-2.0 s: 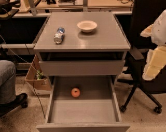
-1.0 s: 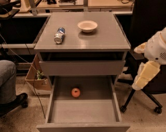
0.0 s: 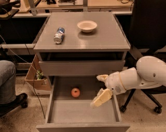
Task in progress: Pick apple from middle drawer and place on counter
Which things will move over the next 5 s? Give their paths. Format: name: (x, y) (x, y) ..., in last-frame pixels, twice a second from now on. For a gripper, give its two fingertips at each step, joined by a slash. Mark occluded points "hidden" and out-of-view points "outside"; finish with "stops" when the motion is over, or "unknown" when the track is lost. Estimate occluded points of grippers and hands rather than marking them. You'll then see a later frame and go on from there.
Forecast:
white robot gripper with yellow fingers: (92, 106)/(97, 77) (89, 105)/(96, 78) (83, 104)/(92, 80) (80, 103)/(90, 81) (77, 102)/(88, 82) (75, 102)/(86, 83) (74, 103)/(84, 84) (72, 102)/(83, 84) (70, 102)/(81, 85) (69, 101)/(79, 86) (69, 98)/(76, 88)

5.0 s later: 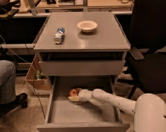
red apple: (74, 93) (76, 92) (80, 90) (88, 85) (96, 79) (98, 78) (102, 73) (105, 62) (105, 49) (98, 35) (94, 31)
white robot gripper with yellow fingers: (69, 98)/(76, 88) (71, 95)/(78, 87) (74, 93)/(82, 86) (82, 88)/(90, 80) (90, 82)/(98, 74) (91, 80)/(100, 72) (95, 76)/(104, 66) (97, 66)/(108, 55) (96, 54)/(107, 41) (90, 40)/(101, 27) (86, 36)/(97, 24)

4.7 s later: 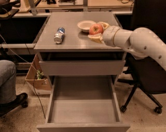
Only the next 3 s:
red apple: (96, 30) (93, 32) (89, 34) (89, 35) stops
white robot gripper with yellow fingers: (88, 36)/(99, 22) (86, 36)/(96, 26) (83, 37)/(94, 29) (83, 40)/(94, 30) (83, 42)/(94, 31) (92, 45)/(105, 31) (100, 48)/(116, 30)

